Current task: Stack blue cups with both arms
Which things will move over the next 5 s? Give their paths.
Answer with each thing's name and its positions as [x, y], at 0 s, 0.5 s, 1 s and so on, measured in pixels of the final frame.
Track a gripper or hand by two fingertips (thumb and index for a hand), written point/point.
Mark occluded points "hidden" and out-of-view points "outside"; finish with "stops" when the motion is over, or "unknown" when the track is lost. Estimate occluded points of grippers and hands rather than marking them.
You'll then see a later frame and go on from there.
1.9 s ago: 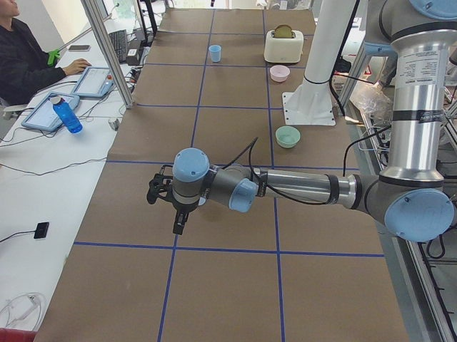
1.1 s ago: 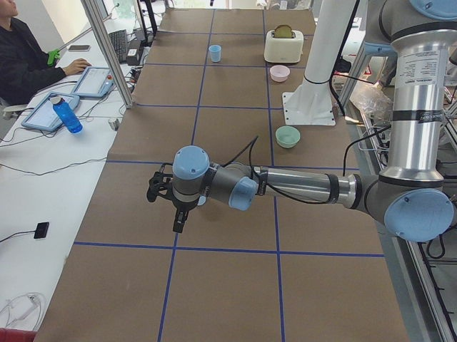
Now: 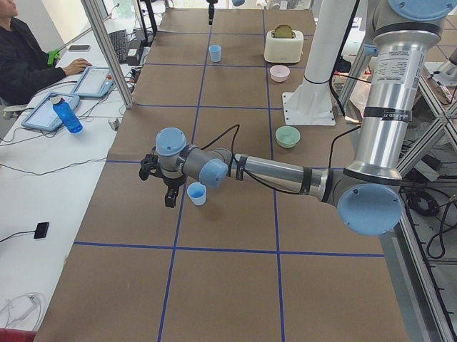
robot's left gripper: [174, 204]/[180, 183] [177, 202]/[184, 182] [179, 207]/[186, 188] [182, 206]/[188, 187] [185, 207]/[191, 188] [186, 209]/[192, 190] [189, 211]/[195, 192] [190, 210]/[196, 192] [190, 209]/[196, 193] [192, 207]/[196, 195] [193, 203]/[195, 198]

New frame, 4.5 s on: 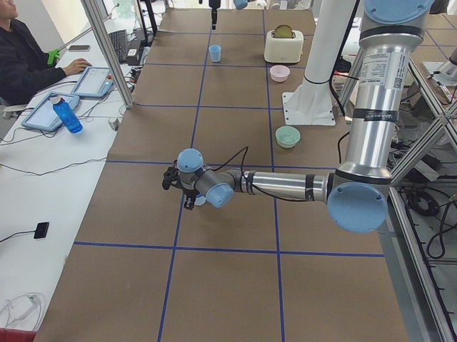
light blue cup: [197, 194] [197, 185] [196, 175] [198, 152] [203, 116] [208, 103] [213, 93] [214, 93] [215, 93] [216, 93] [219, 95]
robot's left gripper: [192, 207]/[196, 195] [193, 203]/[195, 198] [193, 192]/[194, 191] [190, 151]/[191, 150] [200, 120]/[200, 120] [211, 104]/[211, 103] [214, 97]/[214, 96] [214, 96]/[214, 96] [214, 96]/[214, 96] [214, 96]/[214, 96] [220, 98]/[220, 98]
robot's right gripper: [213, 29]/[213, 24] [213, 29]/[212, 24] [213, 30]/[212, 24] [215, 36]/[214, 30] [214, 42]/[213, 36] [213, 45]/[212, 39] [214, 47]/[213, 40] [214, 48]/[213, 42] [214, 48]/[214, 46] [213, 48]/[213, 47] [207, 48]/[208, 48]

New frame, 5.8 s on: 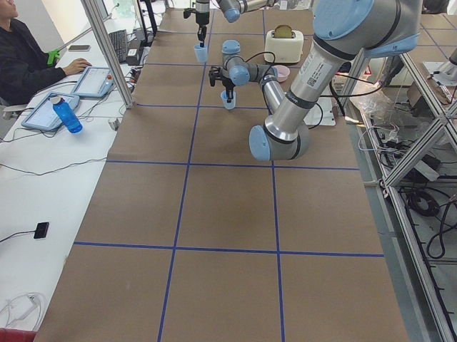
light blue cup: [201, 53] [201, 53] [201, 54] [201, 55] [201, 55] [201, 56] [210, 64] [221, 74] [229, 82] stops
robot's left gripper: [229, 103]/[229, 102] [230, 103]/[229, 103] [229, 104]/[229, 103] [229, 103]/[229, 102] [230, 105]/[229, 96] [228, 101]/[228, 88] [206, 112]/[210, 98] [185, 140]/[192, 124] [183, 155]/[191, 138] [184, 157]/[192, 140] [185, 159]/[193, 141]
robot's right gripper: [202, 47]/[202, 47] [202, 49]/[202, 48] [202, 49]/[202, 49] [202, 49]/[202, 49] [202, 49]/[202, 49] [202, 49]/[202, 49] [208, 59]/[209, 59] [222, 67]/[222, 66] [235, 79]/[235, 78] stops

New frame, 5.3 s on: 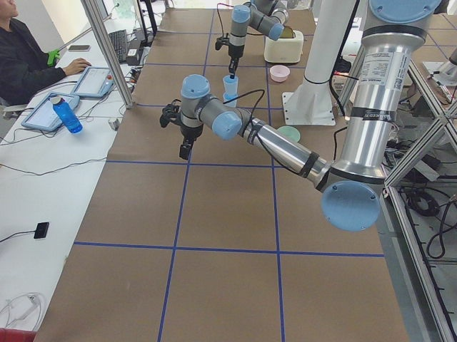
light blue cup: [231, 85] [229, 86] [228, 87] [228, 87] [228, 87] [228, 87] [228, 87] [230, 97] stops
robot's left gripper: [185, 159]/[193, 141] [186, 160]/[194, 143] [186, 162]/[194, 144] [186, 162]/[194, 144] [186, 162]/[194, 145] [186, 162]/[194, 144] [187, 162]/[195, 144] [187, 162]/[195, 144] [187, 162]/[195, 144] [186, 163]/[194, 146] [181, 176]/[191, 158]
robot's right gripper: [232, 78]/[232, 78] [230, 79]/[230, 79] [229, 80]/[230, 79] [229, 80]/[229, 80] [229, 80]/[229, 80] [229, 80]/[229, 80] [229, 81]/[229, 80] [229, 81]/[230, 80] [227, 82]/[229, 78] [213, 65]/[214, 59] [204, 35]/[204, 29]

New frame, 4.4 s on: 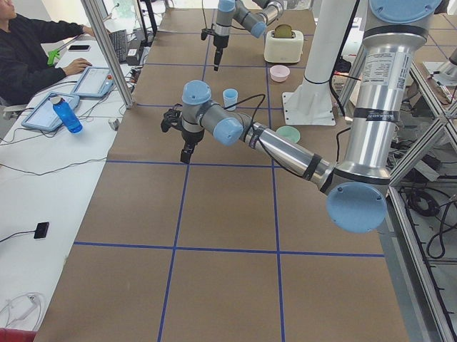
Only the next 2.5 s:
hand on the left: [96, 37]/[109, 33] [96, 37]/[109, 33] [96, 37]/[109, 33] [95, 37]/[109, 33] [91, 37]/[104, 33] [68, 34]/[77, 32]
robot's left gripper: [187, 162]/[195, 145] [182, 173]/[192, 155] [178, 186]/[189, 167] [179, 190]/[189, 171] [179, 190]/[189, 171] [177, 194]/[187, 174]
robot's right gripper: [217, 73]/[219, 66] [204, 41]/[205, 35] [204, 18]/[203, 11] [205, 9]/[205, 3] stops

